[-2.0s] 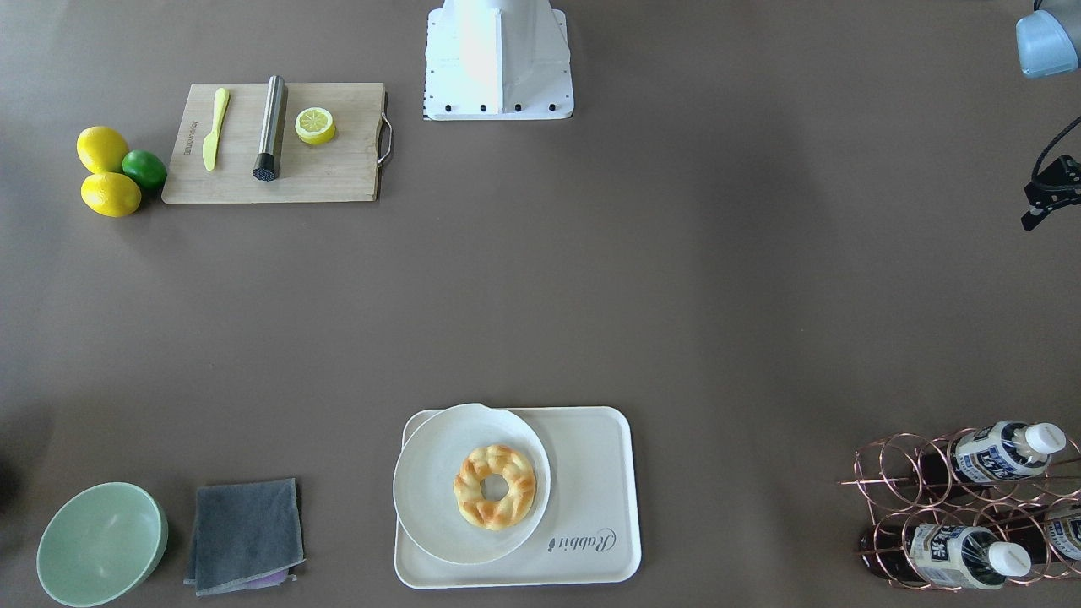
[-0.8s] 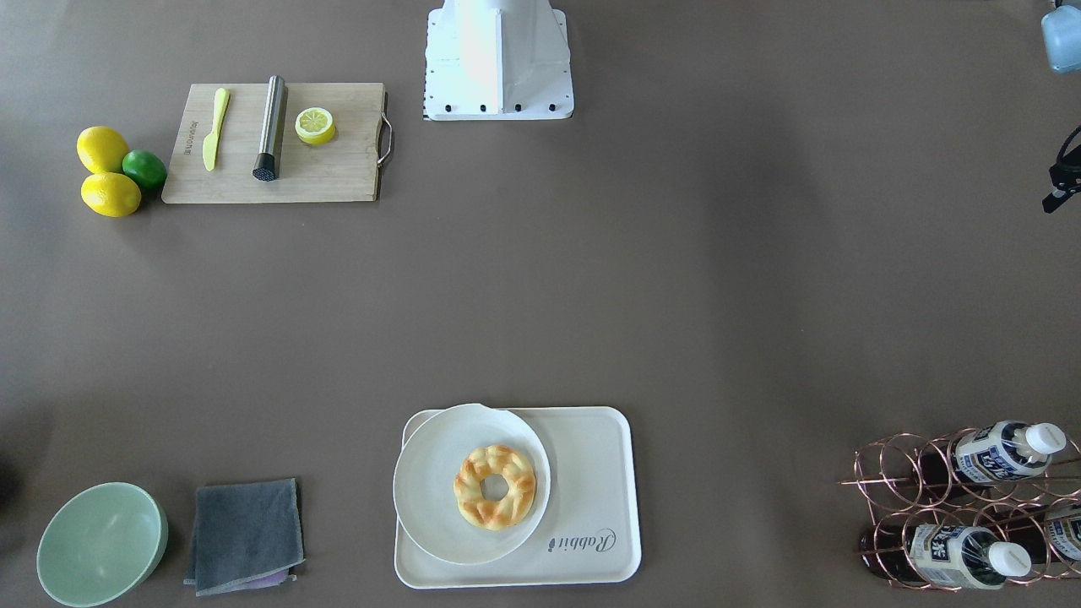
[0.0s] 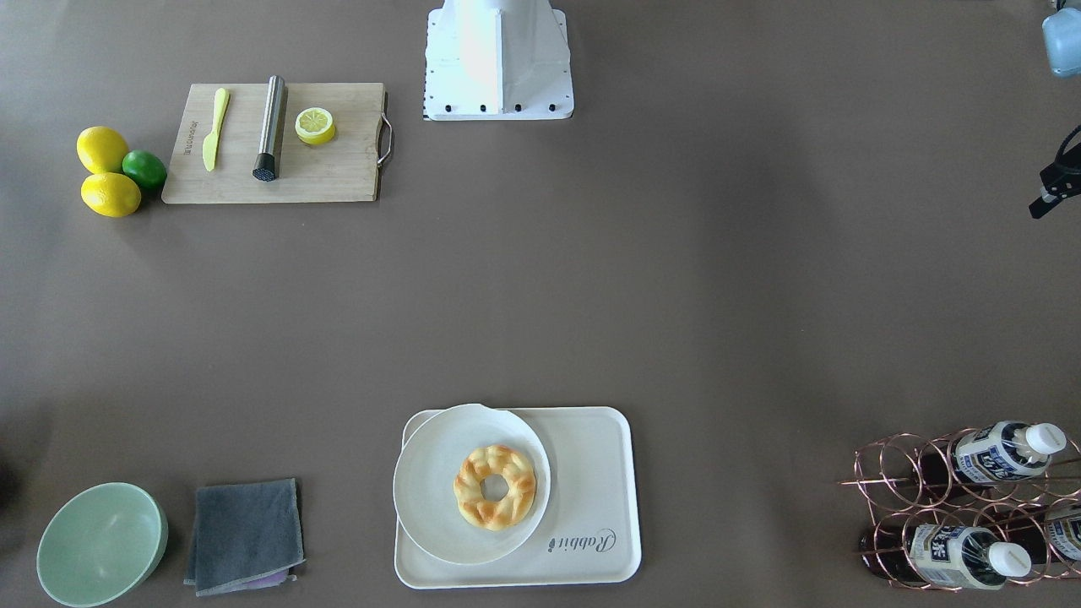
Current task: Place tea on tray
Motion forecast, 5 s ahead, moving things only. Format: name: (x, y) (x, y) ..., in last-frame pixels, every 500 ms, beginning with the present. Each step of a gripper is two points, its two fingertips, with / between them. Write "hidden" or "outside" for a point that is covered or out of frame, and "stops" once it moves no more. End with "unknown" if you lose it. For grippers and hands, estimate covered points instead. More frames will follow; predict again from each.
dark tea bottle with white cap: (986, 458) (986, 458) (986, 458) (986, 458) (987, 458) (991, 460) (995, 462) (997, 463) (997, 463) (1024, 468) (1042, 454)
robot's left gripper: outside/(1037, 215) outside/(1033, 295) outside/(1011, 384) outside/(1010, 422) (1076, 439)/(1014, 432) (1059, 444)/(1024, 440) (1068, 447)/(1019, 441) (1078, 455)/(1025, 450) (1075, 458)/(1034, 455) outside/(1053, 462) outside

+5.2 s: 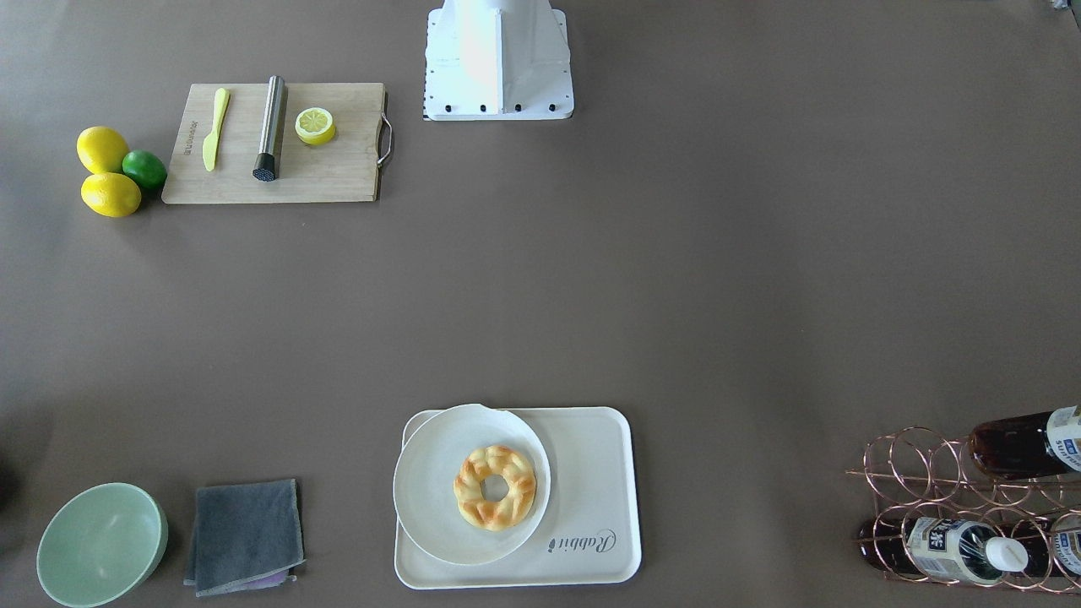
dark tea bottle with white cap: (1047, 443) (877, 363) (703, 289) (584, 249) (516, 205) stops
robot's left gripper: outside outside/(1064, 323) (762, 268)/(732, 268) (584, 208)/(557, 208) (534, 168)/(508, 169) (531, 170)/(507, 171) (532, 173)/(508, 174) (551, 161)/(485, 163) (598, 152)/(527, 149) (754, 176)/(678, 168) (944, 202)/(865, 187)
robot's right gripper: outside outside outside outside outside outside outside outside outside (98, 306)/(31, 325) (301, 252)/(236, 267)

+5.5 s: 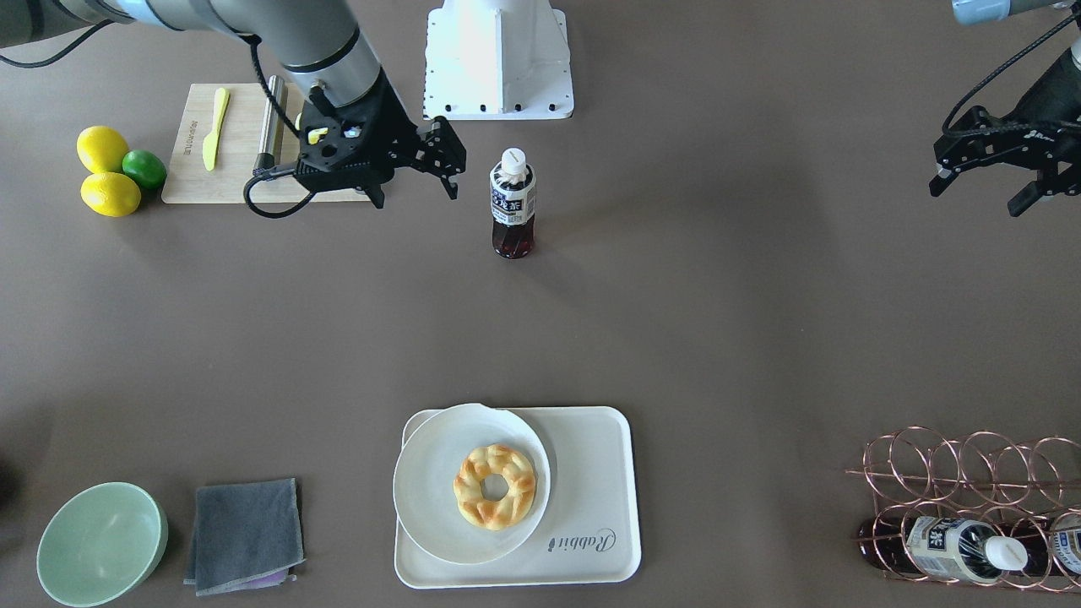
dark tea bottle with white cap: (513, 206) (513, 206) (513, 206) (514, 206) (516, 209) (543, 281) (581, 380) (594, 437) (591, 463) stops
robot's left gripper: (1010, 210)/(936, 191) (1013, 212)/(939, 193) (1012, 213)/(938, 194) (1011, 213)/(938, 193) (1013, 212)/(939, 192) (1012, 213)/(939, 194) (1014, 217)/(943, 199) (1016, 229)/(947, 212) (1017, 233)/(947, 215) (1017, 230)/(948, 213) (1027, 225)/(959, 211)
robot's right gripper: (451, 195)/(383, 204) (520, 148)/(453, 155) (531, 155)/(470, 161) (534, 162)/(479, 167) (526, 163)/(502, 165) (529, 196)/(502, 199) (598, 335)/(568, 338) (624, 430)/(594, 432) (616, 443)/(586, 445) (629, 440)/(577, 443) (603, 424)/(515, 434)

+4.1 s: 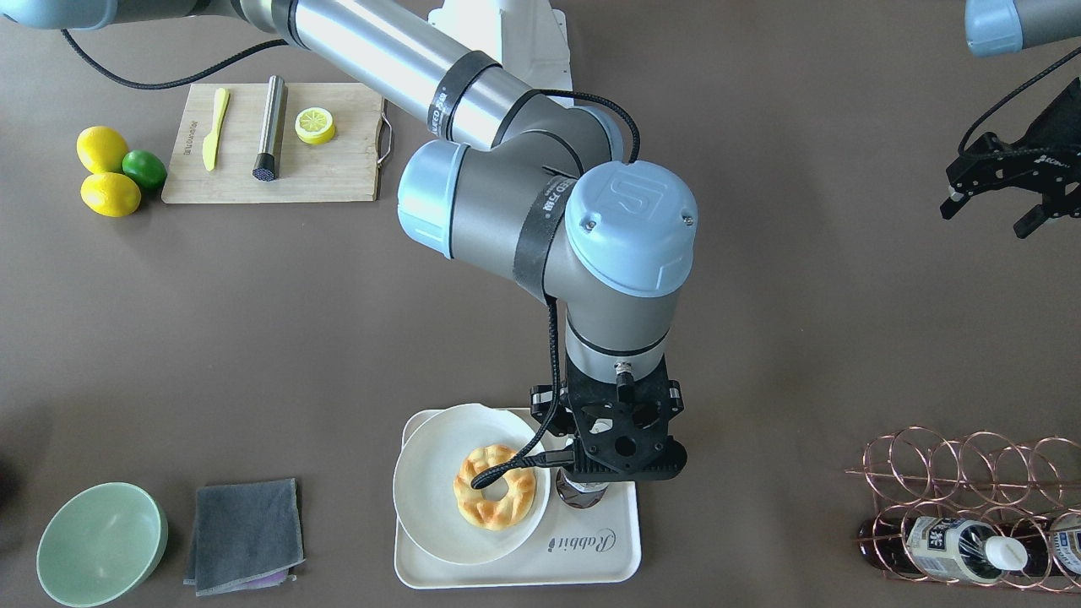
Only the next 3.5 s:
robot's left gripper: (1017, 232)/(947, 214) (1017, 229)/(948, 212) (1033, 224)/(966, 212) (1077, 208)/(1010, 198) outside/(1019, 187) outside/(1028, 185) outside/(1030, 185) outside/(1043, 182)
robot's right gripper: (617, 443)/(586, 445) (640, 436)/(569, 440) (530, 413)/(443, 428) (225, 392)/(136, 421) outside outside outside outside

